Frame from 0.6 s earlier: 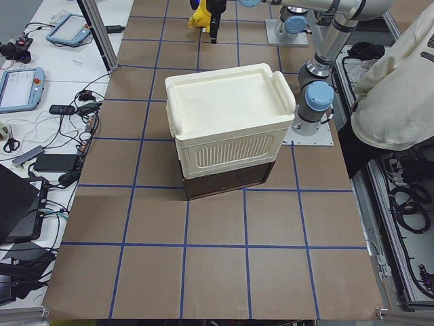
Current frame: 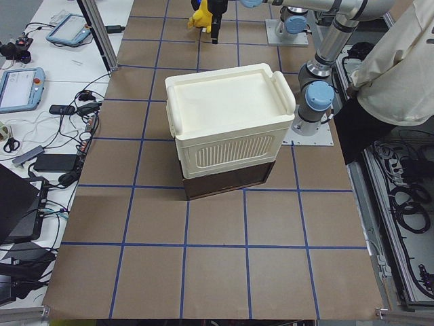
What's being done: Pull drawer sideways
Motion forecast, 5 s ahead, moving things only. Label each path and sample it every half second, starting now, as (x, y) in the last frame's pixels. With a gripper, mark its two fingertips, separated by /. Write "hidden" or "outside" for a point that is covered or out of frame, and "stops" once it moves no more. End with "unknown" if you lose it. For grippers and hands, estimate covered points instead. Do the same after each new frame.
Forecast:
black two-finger gripper: (215, 43)/(215, 39) (213, 58)/(213, 52) (211, 72)/(210, 65) (209, 85)/(208, 78) (208, 97)/(207, 90) (206, 109)/(206, 103) (206, 113)/(205, 106) (205, 112)/(205, 107) (205, 112)/(204, 108) (205, 109)/(205, 105) (206, 106)/(206, 102)

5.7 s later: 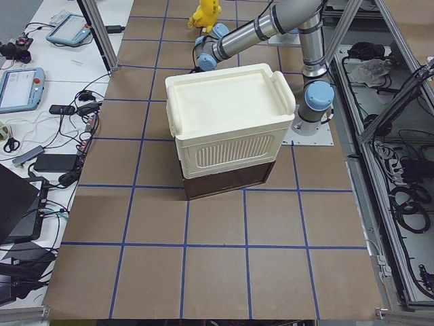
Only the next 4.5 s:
black two-finger gripper: (208, 101)/(207, 97) (209, 99)/(208, 95) (209, 97)/(208, 93) (209, 95)/(209, 90) (210, 89)/(209, 83) (210, 73)/(210, 68) (211, 58)/(210, 53) (211, 49)/(211, 44) stops

